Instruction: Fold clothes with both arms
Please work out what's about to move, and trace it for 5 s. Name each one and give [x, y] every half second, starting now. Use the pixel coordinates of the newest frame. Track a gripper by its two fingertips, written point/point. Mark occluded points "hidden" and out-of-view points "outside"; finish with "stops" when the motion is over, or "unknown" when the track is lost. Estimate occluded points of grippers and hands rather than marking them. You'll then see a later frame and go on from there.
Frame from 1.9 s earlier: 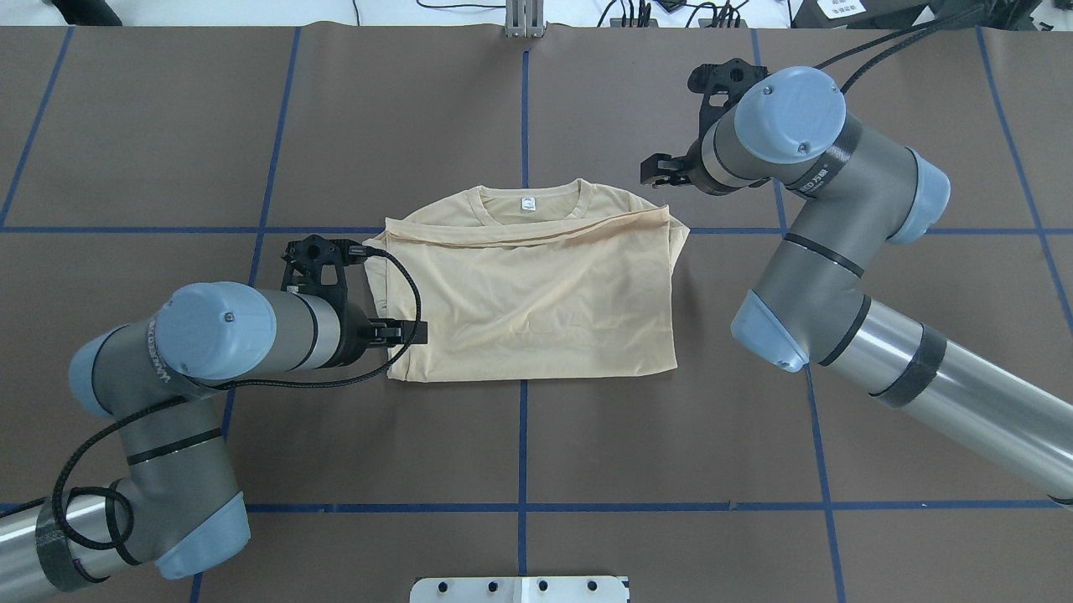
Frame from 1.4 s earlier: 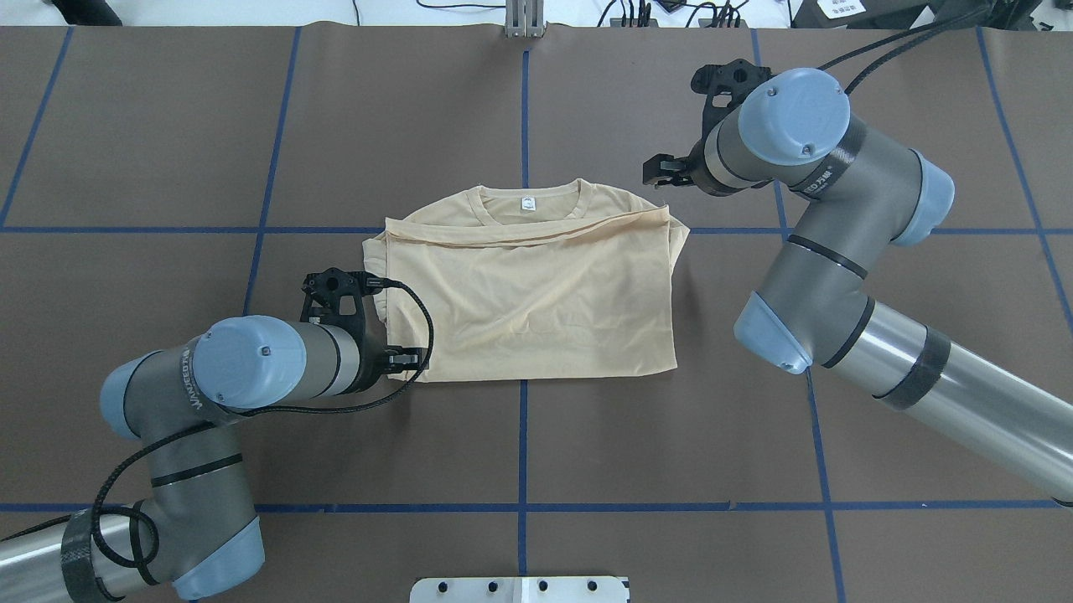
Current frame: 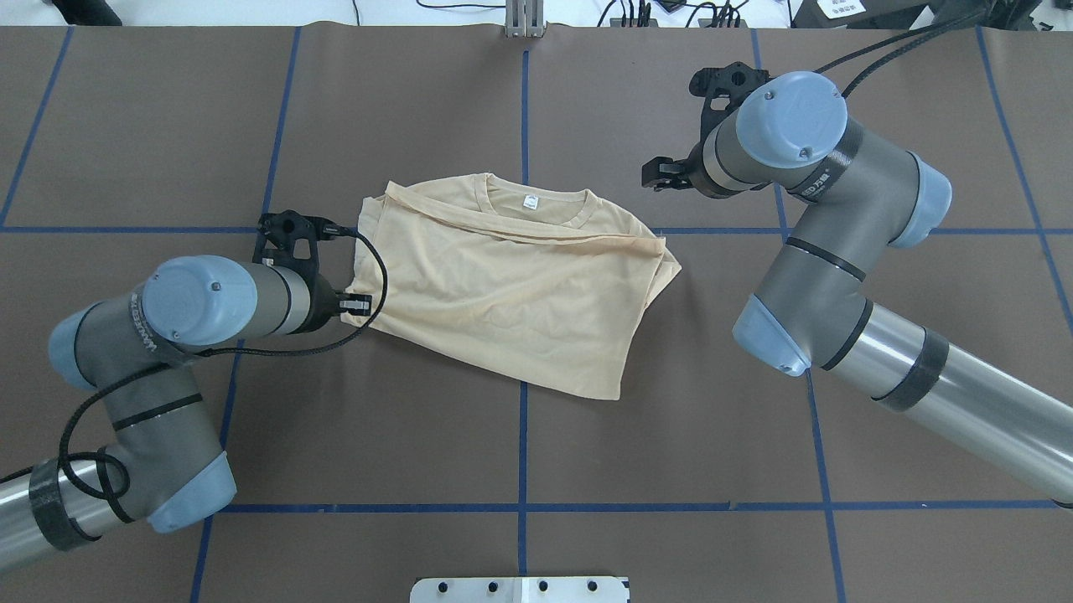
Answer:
cream T-shirt: [513, 278] [484, 256] [455, 234] [441, 223] [441, 223] [441, 223] [441, 223] [441, 223] [441, 223] [441, 223] [460, 236]
robot's left gripper: [351, 298]/[352, 299] [311, 188]/[312, 188] [346, 110]/[347, 110] [340, 86]/[361, 90] [277, 98]/[331, 113] [271, 103]/[324, 117] stops
robot's right gripper: [658, 186]/[719, 187] [657, 187]/[718, 188] [656, 188]/[718, 189] [636, 192]/[697, 196] [554, 203]/[613, 218] [515, 229]/[568, 242] [526, 240]/[567, 248] [528, 241]/[566, 247] [532, 242]/[559, 247] [545, 246]/[549, 247] [572, 271]/[574, 272]

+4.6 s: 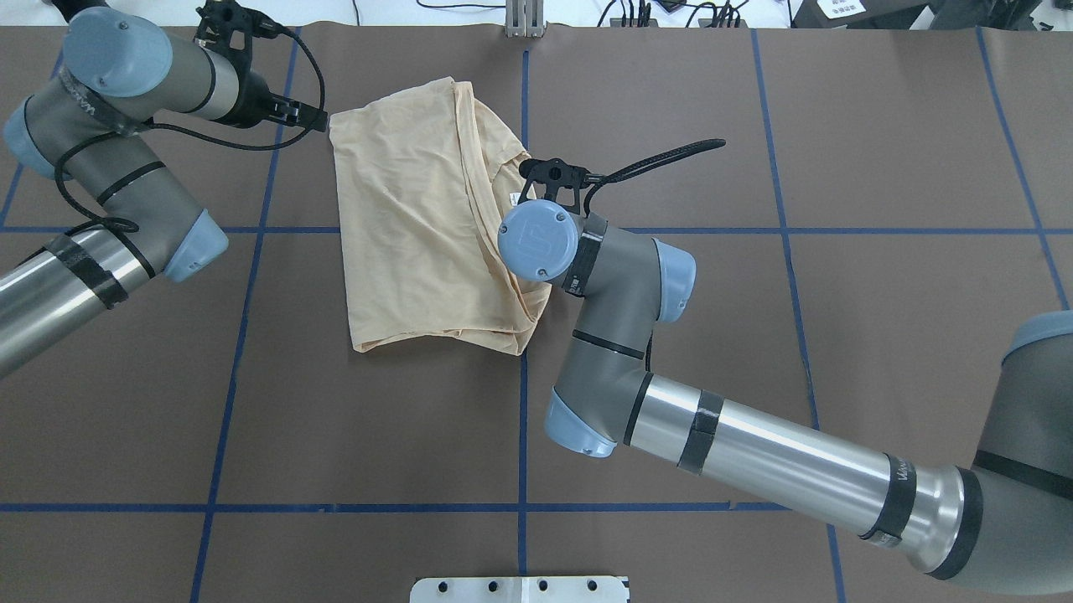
cream T-shirt: [441, 223] [464, 238] [495, 270] stops
robot's right gripper: [547, 247]/[548, 247] [579, 282]/[580, 282] [595, 328]/[605, 329] [564, 295]/[616, 299] [524, 291]/[584, 293] [535, 313]/[594, 308] [564, 314]/[622, 302] [644, 316]/[705, 298] [604, 278]/[667, 266] [545, 247]/[605, 241] [537, 243]/[595, 239]

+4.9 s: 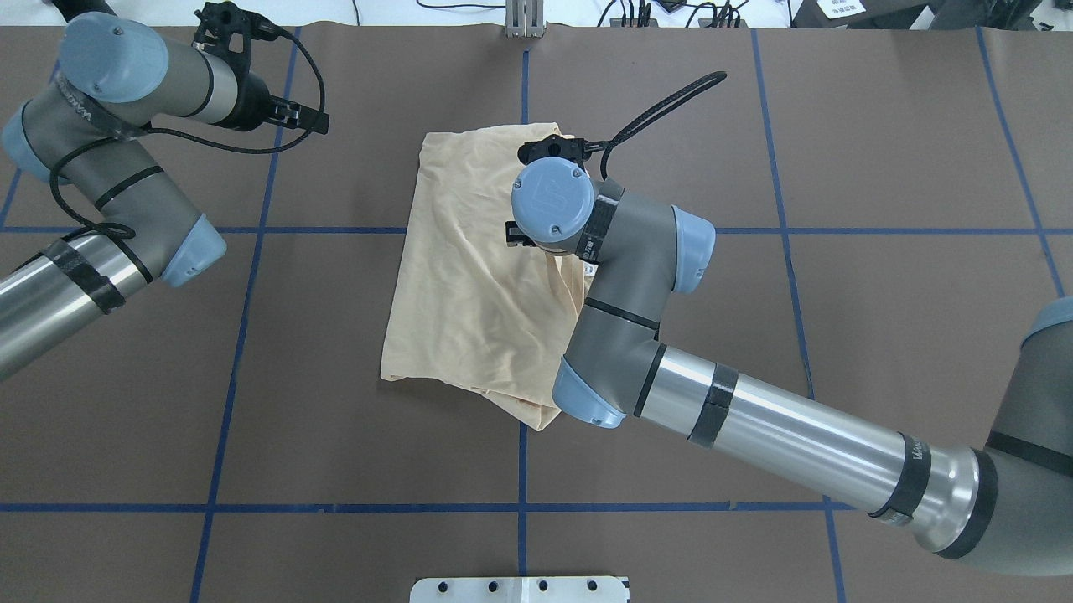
cream T-shirt: [495, 271] [495, 271] [538, 267] [549, 266] stops
robot's left gripper: [274, 112]/[327, 127] [275, 113]/[327, 128] [276, 114]/[328, 129] [276, 115]/[329, 129] [288, 115]/[341, 125] [349, 192]/[404, 190] [397, 321]/[452, 312] [415, 364]/[463, 352] [436, 371]/[467, 363] [445, 374]/[470, 368] [451, 373]/[464, 370]
robot's right gripper: [535, 241]/[593, 237] [554, 251]/[610, 245] [610, 241]/[666, 229] [644, 228]/[702, 215] [660, 224]/[720, 211] [685, 229]/[753, 226] [708, 254]/[773, 262] [719, 260]/[782, 269] stops

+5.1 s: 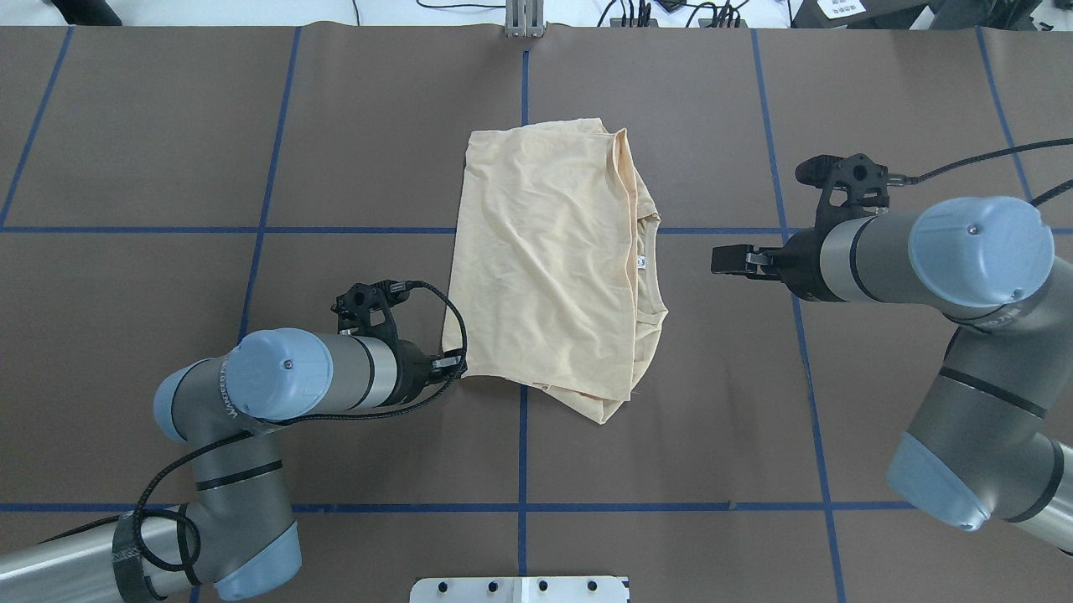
cream T-shirt: [550, 266] [545, 271] [528, 292] stops
robot's left gripper: [454, 371]/[461, 370] [441, 369]/[442, 369] [408, 384]/[409, 383] [409, 393]/[410, 393] stops
robot's right gripper: [715, 266]/[778, 274] [677, 293]/[739, 308] [641, 343]/[702, 362] [600, 383]/[658, 407] [577, 390]/[620, 414] [579, 389]/[618, 411] [576, 388]/[613, 408] [576, 389]/[608, 406] [578, 389]/[598, 400] [581, 390]/[596, 398] [588, 388]/[589, 388]

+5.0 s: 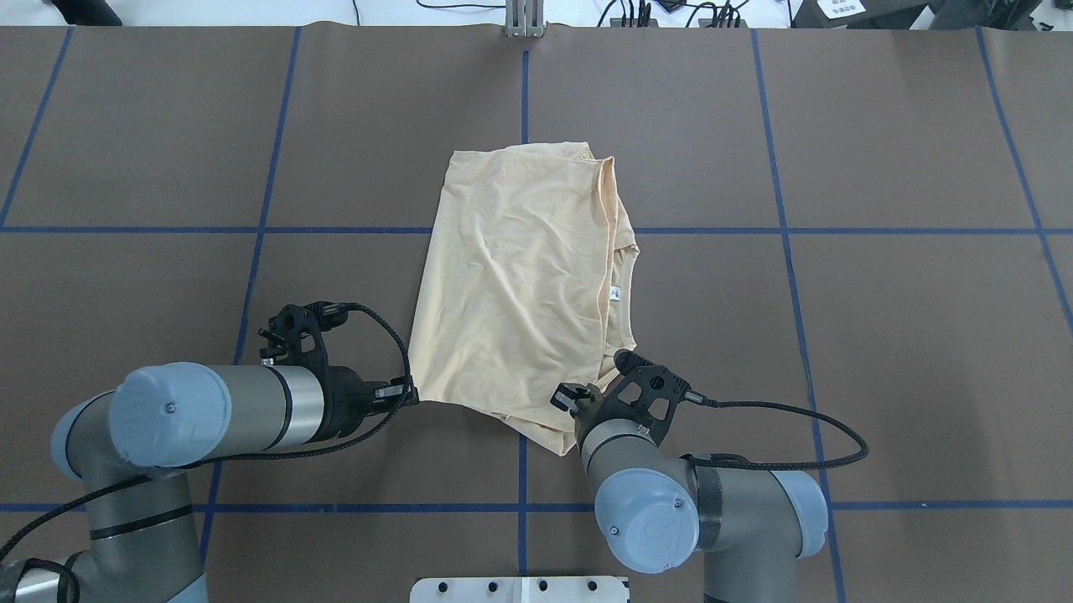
cream T-shirt: [526, 295] [522, 324] [516, 381] [510, 358] [508, 334] [508, 325] stops
robot's left gripper: [417, 395]/[418, 395] [425, 422]/[426, 422] [418, 479]/[419, 479] [409, 427]/[411, 427] [423, 350]/[424, 350] [414, 300]/[415, 300] [406, 269]/[407, 269] [381, 251]/[416, 247] [340, 220]/[401, 223] stops
robot's right gripper: [588, 388]/[589, 389] [601, 400]/[602, 400] [617, 440]/[618, 440] [593, 383]/[594, 383] [595, 316]/[596, 316] [589, 270]/[590, 270] [579, 243]/[585, 245] [548, 214]/[587, 229] [521, 261]/[572, 275] [535, 295]/[573, 301] [564, 270]/[564, 270]

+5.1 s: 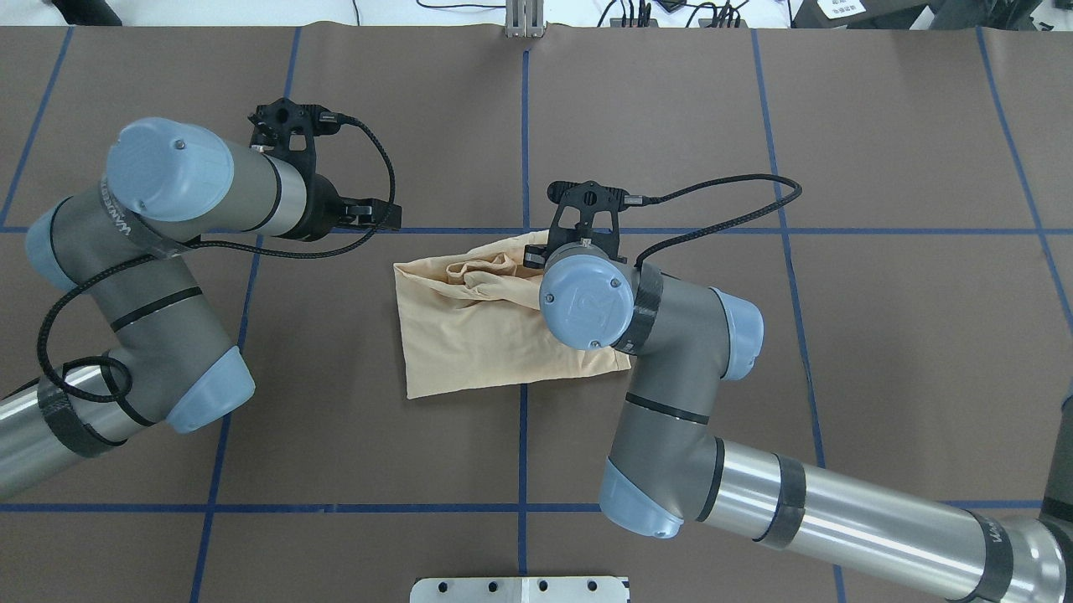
robot's left gripper: [336, 220]/[396, 223] [336, 221]/[396, 224] [326, 217]/[388, 221] [189, 187]/[257, 207] outside outside outside outside outside stops
robot's right gripper: [570, 256]/[570, 256] [583, 217]/[583, 217] [574, 186]/[612, 192] [705, 153]/[771, 156] [966, 176]/[1035, 160] outside outside outside stops

